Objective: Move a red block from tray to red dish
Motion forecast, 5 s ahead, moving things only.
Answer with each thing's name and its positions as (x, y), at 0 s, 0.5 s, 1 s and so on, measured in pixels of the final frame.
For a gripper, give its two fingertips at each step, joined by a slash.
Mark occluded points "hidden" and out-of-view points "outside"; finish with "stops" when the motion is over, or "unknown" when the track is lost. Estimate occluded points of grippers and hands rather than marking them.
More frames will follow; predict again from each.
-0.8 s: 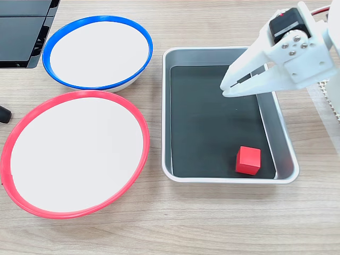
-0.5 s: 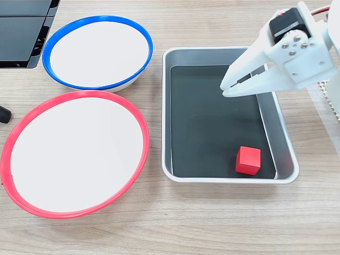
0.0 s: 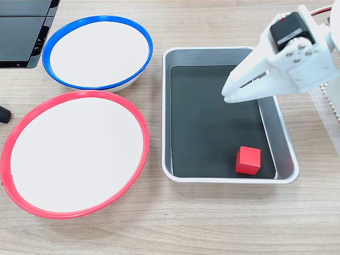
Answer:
red block: (248, 160) (248, 160) (248, 160) (248, 160) (248, 160) (246, 160) (216, 160) (161, 157) (100, 154) (72, 164) (69, 171)
gripper: (229, 69)/(229, 69) (244, 98)/(244, 98) (258, 142)/(252, 140) (259, 134)/(234, 131) (243, 155)/(219, 152) (246, 166)/(230, 164) (231, 166)/(222, 160) (62, 150)/(66, 140) (79, 130)/(83, 122) outside/(19, 82) outside

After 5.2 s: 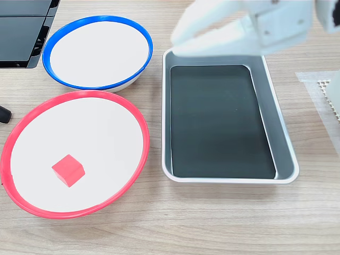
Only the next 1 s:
gripper: (185, 8)/(185, 8) (227, 61)/(227, 61) (227, 60)/(227, 60)

